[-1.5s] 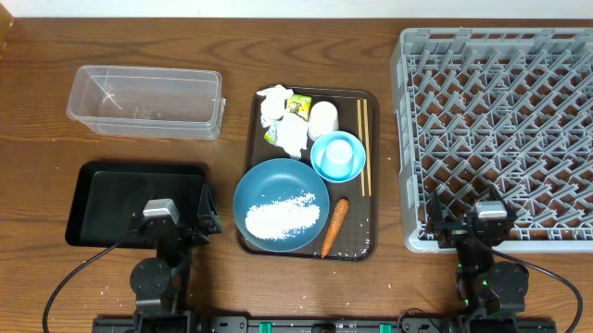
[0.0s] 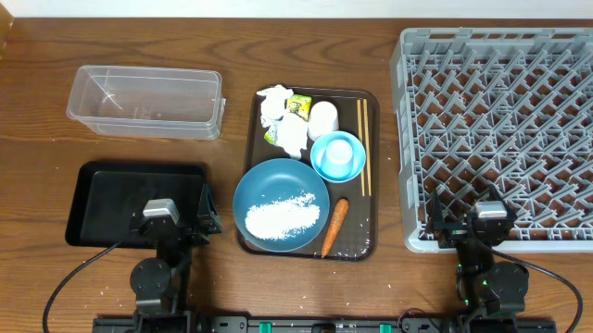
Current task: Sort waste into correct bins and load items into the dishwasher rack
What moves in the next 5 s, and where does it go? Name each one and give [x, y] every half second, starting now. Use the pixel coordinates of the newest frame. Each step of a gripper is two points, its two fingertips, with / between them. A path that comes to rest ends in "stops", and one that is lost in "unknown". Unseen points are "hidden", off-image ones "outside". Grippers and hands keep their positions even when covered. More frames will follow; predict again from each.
robot's left gripper: [158, 191]/[206, 187] [158, 191]/[206, 187] [158, 191]/[206, 187] [158, 191]/[206, 187] [213, 194]/[245, 203] [258, 222]/[266, 269] [251, 220]/[265, 283] [220, 172]/[243, 231] [137, 165]/[165, 145] [155, 227]/[196, 207] [196, 240]/[230, 223]

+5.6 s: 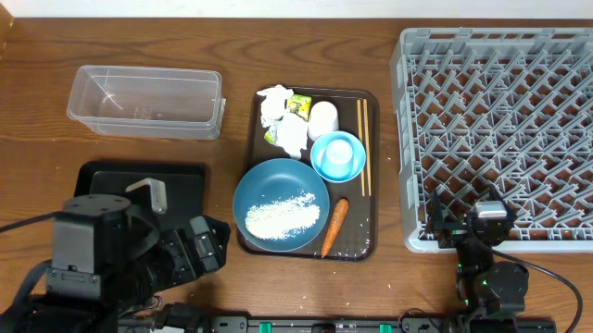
robot's left gripper: [177, 244]/[229, 228] [209, 223]/[263, 218] [274, 218]/[324, 226] [303, 207]/[339, 214] [314, 208]/[345, 216] [308, 210]/[337, 218] [301, 218]/[328, 227] [305, 218]/[330, 226] [310, 215]/[333, 223] [311, 216]/[332, 223] [311, 219]/[329, 225]

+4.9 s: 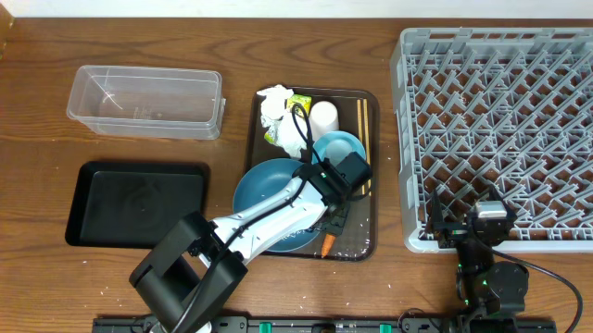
large dark blue plate: [281, 204] [281, 204] [275, 206] [277, 203] [262, 187] [227, 166] [178, 154] [157, 158] [155, 158] [151, 157] [144, 162]
white rice: [282, 218] [282, 218] hidden hidden [244, 192] [208, 172] [170, 166] [171, 185] [164, 184] [157, 182] [149, 187]
robot's left gripper: [311, 218]/[330, 224] [315, 221]/[325, 224] [318, 223]/[319, 223] [318, 215]/[319, 215] [305, 207]/[306, 207] [273, 181]/[275, 181] [229, 150]/[230, 150] [196, 139]/[196, 139] [185, 135]/[186, 135] [177, 132]/[178, 131] [160, 135]/[161, 134]

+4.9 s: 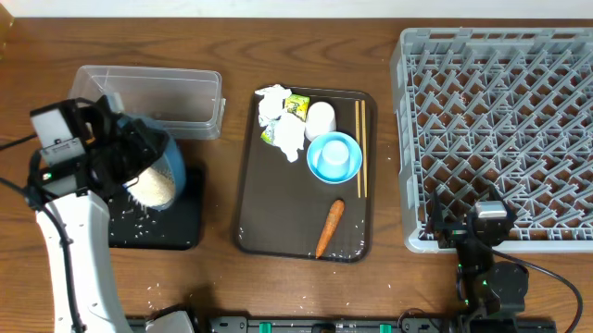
large dark blue plate: [145, 162] [136, 163] [128, 179] [126, 175] [125, 171] [124, 168] [125, 168] [135, 171] [152, 173] [158, 173] [144, 180]
white rice: [151, 187] [143, 189] [136, 209] [139, 214] [141, 217] stops
robot's left gripper: [164, 135]/[165, 135] [146, 135]/[146, 135] [128, 149]/[128, 148] [132, 142]/[132, 141] [109, 144]/[109, 144] [103, 141]/[102, 141] [105, 148]/[105, 147] [110, 151]/[109, 150] [130, 151]/[130, 151] [140, 150]/[140, 150] [124, 159]/[124, 159]

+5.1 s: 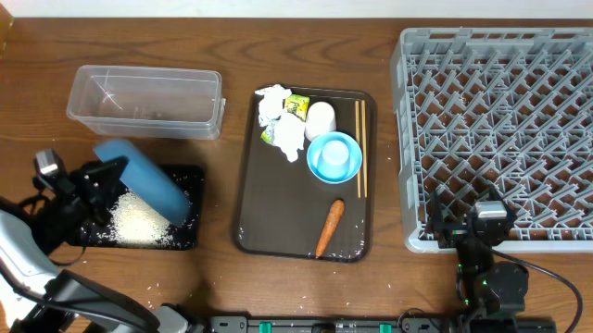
large dark blue plate: [142, 182] [145, 184] [178, 191] [224, 207] [215, 198] [250, 194] [263, 188] [273, 193] [281, 206] stops
robot's left gripper: [127, 162]/[126, 161] [131, 165]/[131, 165] [179, 177]/[179, 177] [237, 221]/[238, 221] [236, 193]/[237, 193] [288, 200]/[289, 200] [305, 189]/[306, 189] [313, 195]/[316, 196] [310, 195]/[329, 198] [333, 220]/[352, 229] [323, 218]/[340, 229]

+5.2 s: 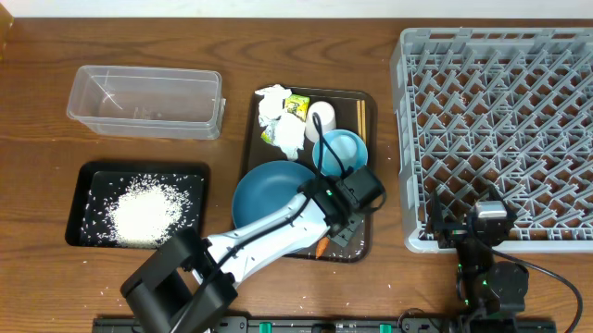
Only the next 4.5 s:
robot's left gripper: [326, 218]/[342, 229] [322, 211]/[337, 225] [346, 225]/[361, 243] [328, 200]/[347, 214] [337, 206]/[355, 221] [329, 210]/[346, 225] [326, 216]/[344, 231] [335, 229]/[347, 238] [343, 229]/[351, 234] [331, 199]/[339, 203]

